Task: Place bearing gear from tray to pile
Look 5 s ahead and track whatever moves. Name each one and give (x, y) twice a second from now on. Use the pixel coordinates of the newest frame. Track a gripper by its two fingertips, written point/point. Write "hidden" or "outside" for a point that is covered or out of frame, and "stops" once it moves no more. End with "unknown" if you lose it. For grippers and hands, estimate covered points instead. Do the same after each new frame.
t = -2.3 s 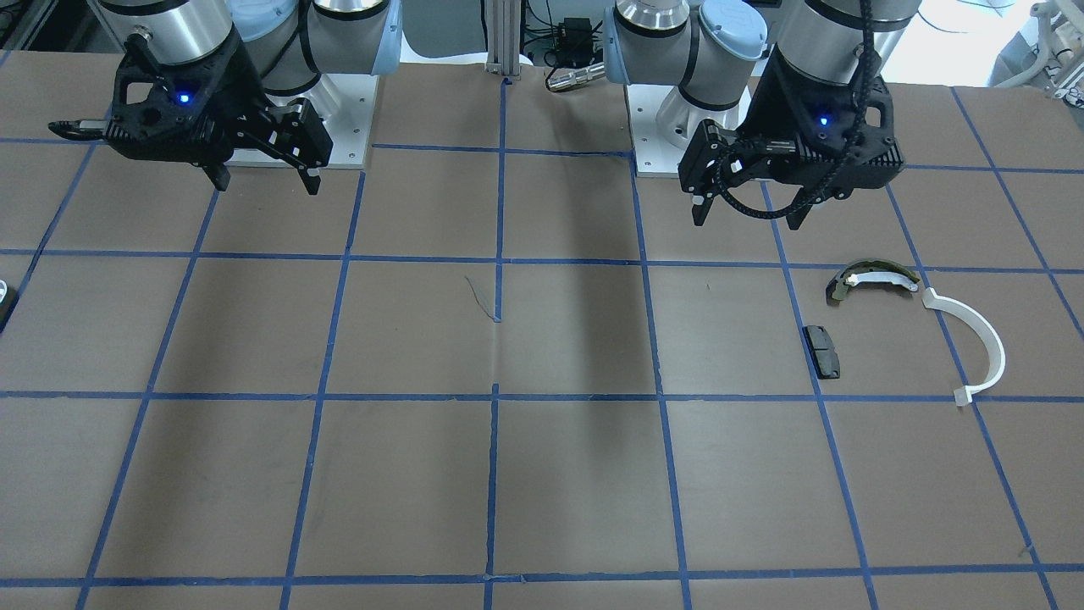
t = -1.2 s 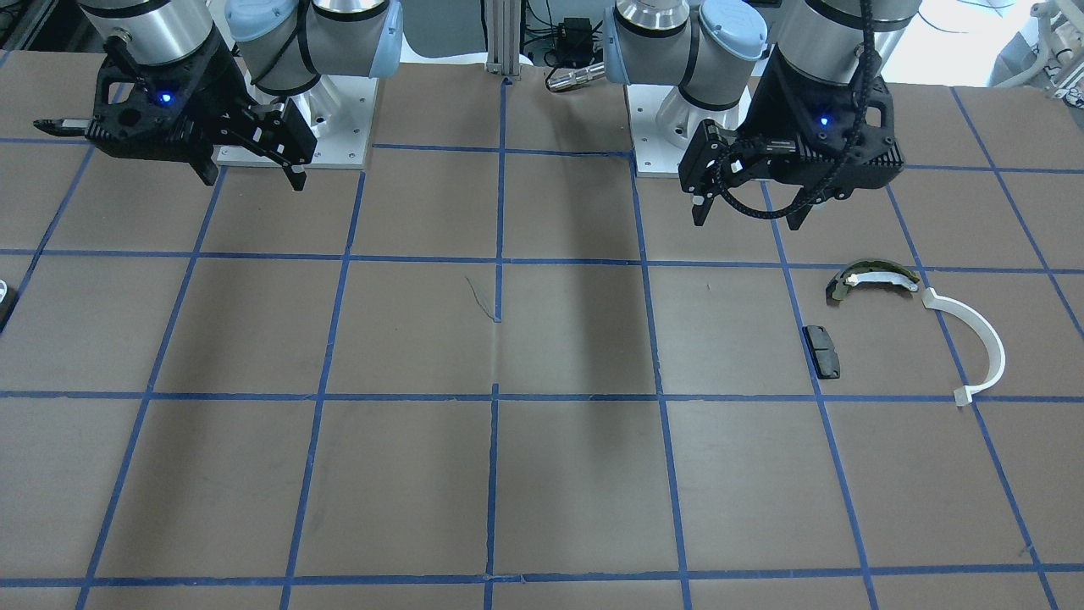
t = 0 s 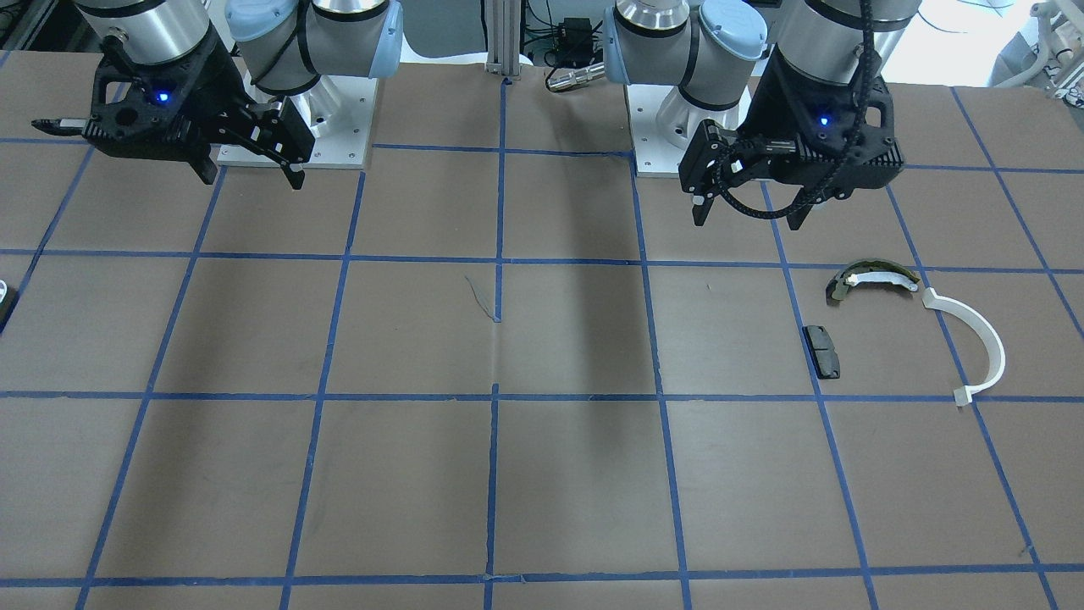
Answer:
robot's right gripper: (299, 183)/(219, 178) (286, 184)/(205, 177) (178, 191)/(97, 186) (49, 204)/outside outside outside outside outside outside outside outside

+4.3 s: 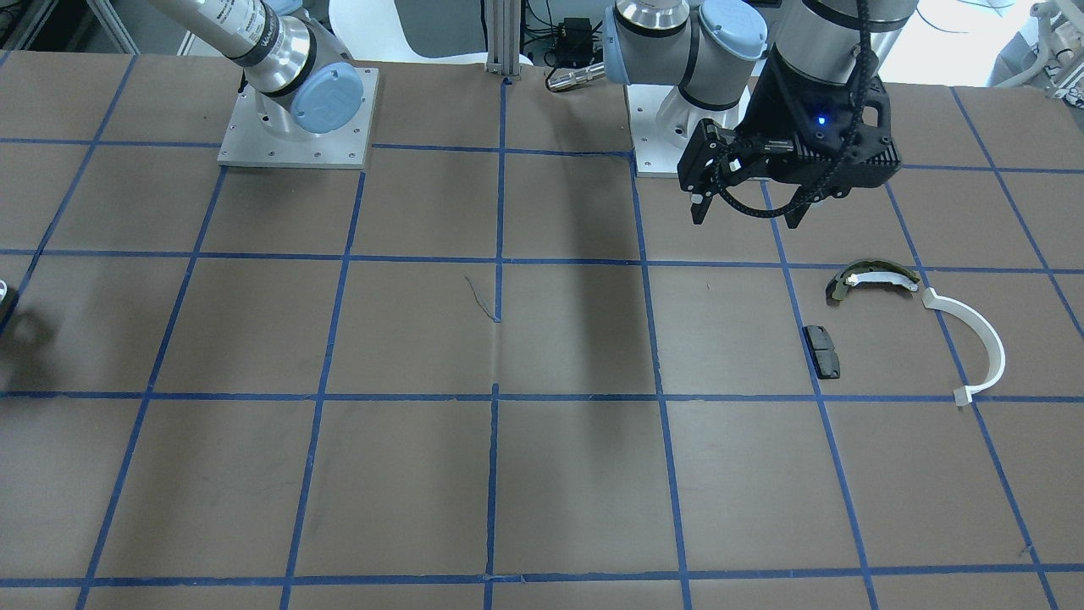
robot's left gripper: (784, 223)/(699, 219) (783, 223)/(699, 219) (784, 224)/(699, 220) (784, 225)/(699, 221) (784, 225)/(699, 221) (782, 227)/(698, 223) (780, 229)/(697, 225) (776, 239)/(694, 236) (739, 286)/(668, 284) (691, 323)/(630, 325) (585, 332)/(526, 335)
robot's right gripper: outside outside outside outside (79, 289)/(62, 291) (290, 303)/(276, 303) (452, 322)/(439, 322) (517, 319)/(504, 318) (545, 317)/(511, 317) (482, 351)/(421, 347) (327, 357)/(262, 346)

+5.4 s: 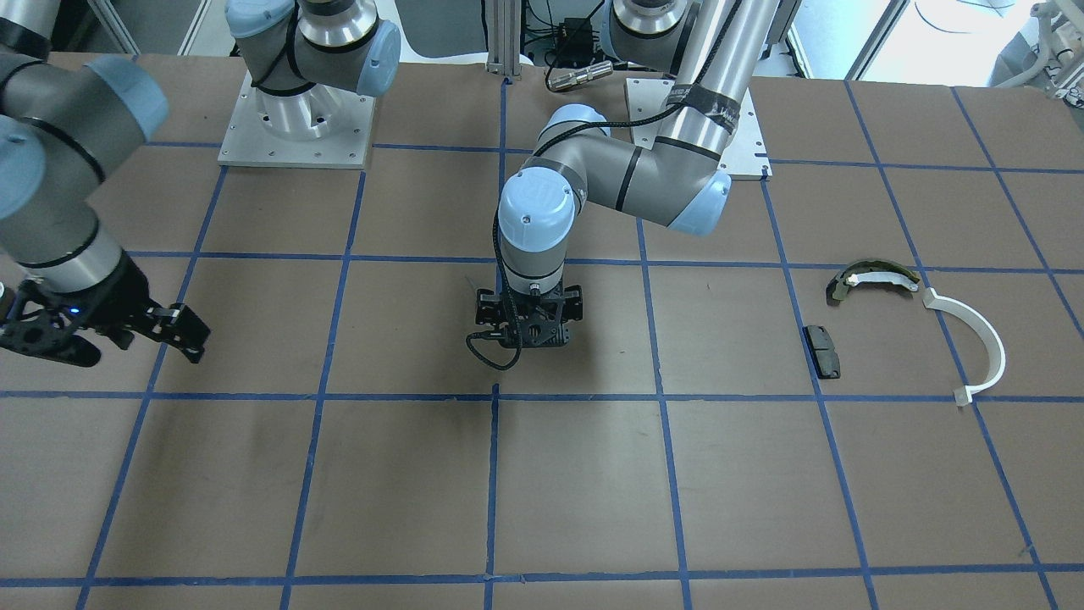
robot's left gripper: (555, 327)/(499, 329) (548, 330)/(500, 332) (535, 333)/(516, 333) (568, 348)/(549, 349) (694, 360)/(674, 362) (831, 356)/(811, 356) (877, 359)/(859, 358) (903, 359)/(852, 356) (904, 330)/(842, 330) (822, 290)/(752, 299) (768, 247)/(690, 252)
robot's right gripper: (196, 355)/(130, 343) (41, 328)/outside outside outside outside outside outside outside outside (50, 375)/(30, 379) (289, 367)/(271, 370)

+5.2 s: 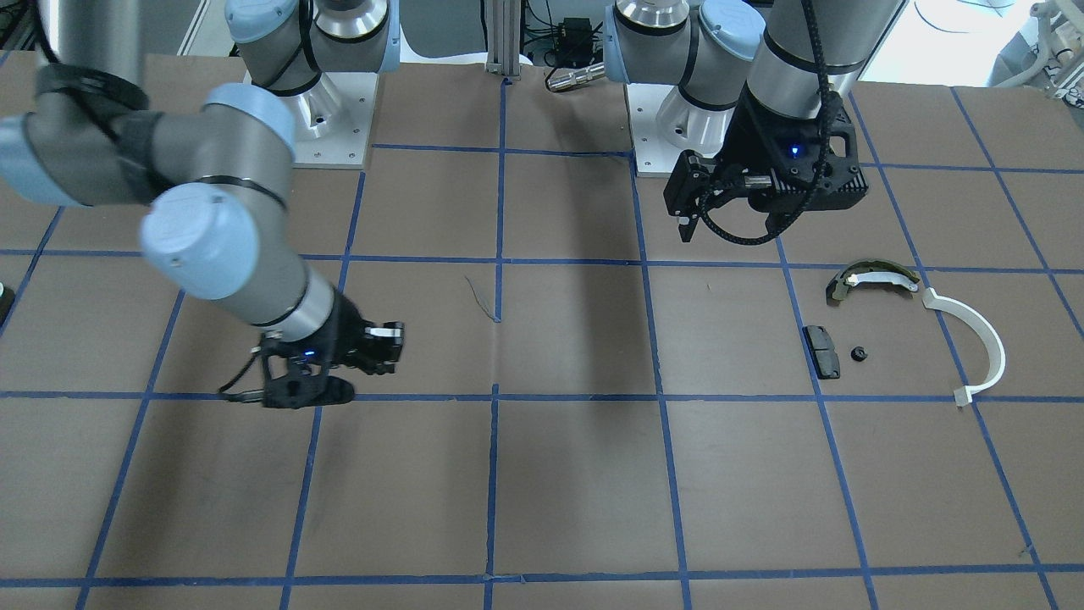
robot's left gripper: (765, 234)/(687, 238) (764, 224)/(685, 227) (762, 224)/(684, 228) (757, 229)/(681, 232) (696, 245)/(624, 249) (600, 286)/(535, 291) (557, 308)/(498, 310) (543, 321)/(487, 322) (531, 326)/(497, 327) (522, 328)/(507, 328) (585, 347)/(570, 349)
robot's right gripper: (385, 363)/(368, 365) (498, 337)/(483, 337) (527, 318)/(512, 319) (531, 328)/(473, 330) (454, 296)/(385, 294) (372, 224)/(295, 222) (353, 217)/(275, 214) (319, 219)/(238, 215) (319, 211)/(238, 207) stops

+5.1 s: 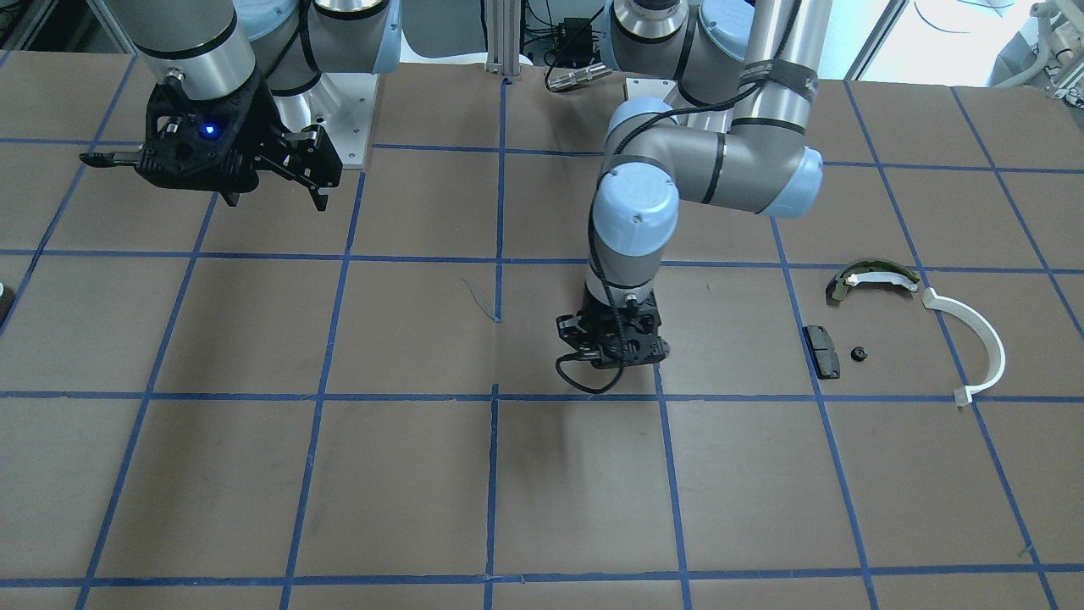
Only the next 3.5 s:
robot's left gripper: (607, 352)/(591, 354) (754, 354)/(739, 354) (872, 345)/(858, 344) (893, 348)/(879, 347) (912, 348)/(867, 345) (913, 291)/(847, 289) (805, 225)/(726, 225) (774, 209)/(693, 209)

